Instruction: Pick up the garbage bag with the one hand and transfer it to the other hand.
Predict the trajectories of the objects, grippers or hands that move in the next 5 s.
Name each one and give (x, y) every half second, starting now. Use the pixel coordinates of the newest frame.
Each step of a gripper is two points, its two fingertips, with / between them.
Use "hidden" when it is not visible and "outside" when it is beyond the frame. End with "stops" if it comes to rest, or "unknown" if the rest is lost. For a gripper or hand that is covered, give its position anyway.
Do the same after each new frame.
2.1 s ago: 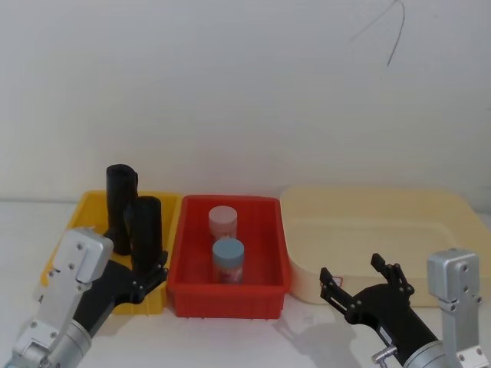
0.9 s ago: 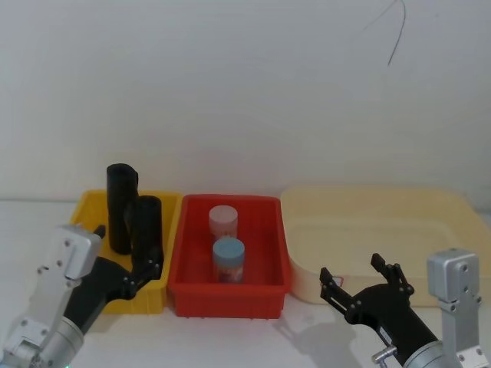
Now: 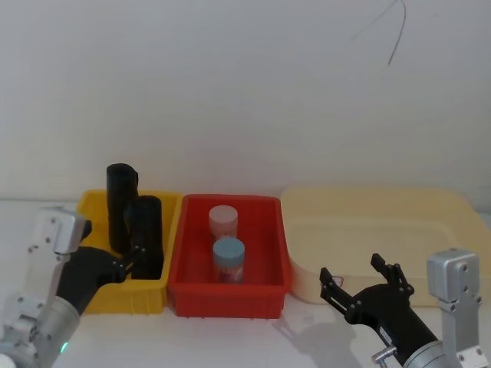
black garbage bag roll: (147, 239) (147, 239) (146, 238) (149, 223) (157, 190) (187, 166) (225, 179) (264, 202) (266, 206) stops
robot's left gripper: (94, 224)/(144, 239) (113, 221)/(161, 236) (131, 208)/(165, 219) (139, 199)/(161, 206) (147, 156)/(167, 163) (178, 122)/(197, 131) (237, 137)/(255, 147) (264, 160)/(280, 170) (266, 165)/(282, 174) stops
robot's right gripper: (322, 270)/(371, 256) (322, 271)/(371, 256) (322, 271)/(371, 256) (322, 271)/(371, 256) (322, 270)/(371, 256) (322, 271)/(371, 256) (322, 271)/(371, 256) (322, 271)/(371, 256) (319, 269)/(368, 253) (286, 261)/(333, 237) (263, 266)/(308, 239)

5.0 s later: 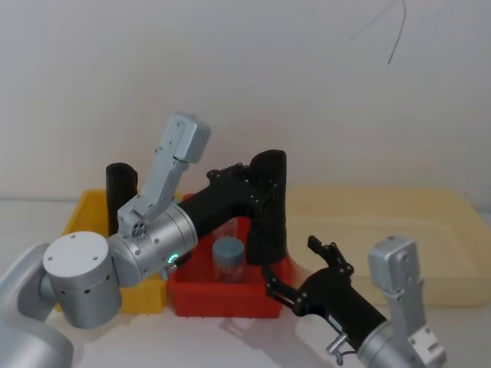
black garbage bag roll: (267, 208) (266, 208) (266, 208) (262, 211) (256, 215) stops
robot's right gripper: (263, 266)/(308, 239) (243, 235)/(284, 212) (243, 226)/(284, 205) (247, 229)/(276, 212) (242, 234)/(264, 220) (242, 235)/(264, 221) (239, 238)/(278, 216) (239, 234)/(280, 213) (230, 229)/(271, 207) (229, 224)/(257, 209) (232, 224)/(254, 211)

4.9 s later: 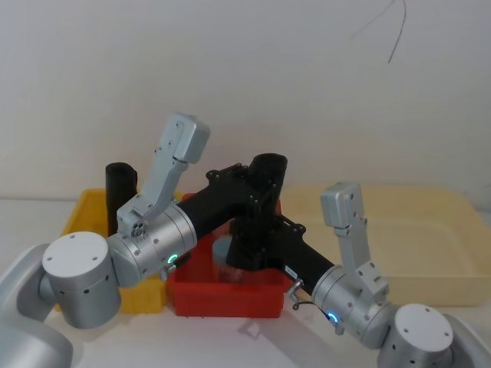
black garbage bag roll: (257, 212) (255, 219) (272, 219) (309, 212) (335, 247) (372, 271) stops
robot's left gripper: (266, 166)/(282, 176) (261, 162)/(290, 179) (254, 159)/(295, 184) (254, 159)/(295, 184) (254, 159)/(295, 184) (254, 159)/(295, 184) (249, 157)/(291, 181) (207, 144)/(252, 165) (142, 131)/(191, 148) (61, 124)/(116, 135) (18, 122)/(77, 130)
robot's right gripper: (232, 223)/(254, 211) (234, 224)/(256, 212) (249, 218)/(272, 208) (288, 205)/(311, 201) (338, 187)/(361, 189) (380, 179)/(402, 184) (386, 182)/(412, 185) (348, 199)/(392, 193) (294, 219)/(337, 203) (239, 234)/(279, 210) (223, 245)/(261, 220)

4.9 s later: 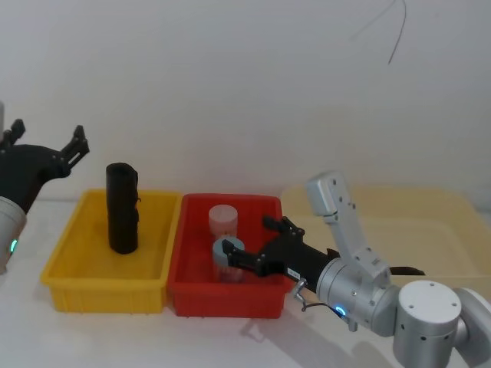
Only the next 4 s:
small jar with blue lid: (229, 261) (229, 261) (229, 261) (229, 261) (228, 260) (224, 256) (262, 248) (304, 239) (341, 232)
robot's left gripper: (25, 122)/(83, 131) (6, 122)/(66, 129) (1, 121)/(61, 129) stops
robot's right gripper: (223, 243)/(261, 218) (224, 252)/(260, 228) (214, 263)/(249, 238) (210, 262)/(245, 237) (206, 261)/(237, 239) (206, 251)/(229, 236) (232, 209)/(256, 195) (297, 173)/(323, 161) (330, 184)/(372, 167)

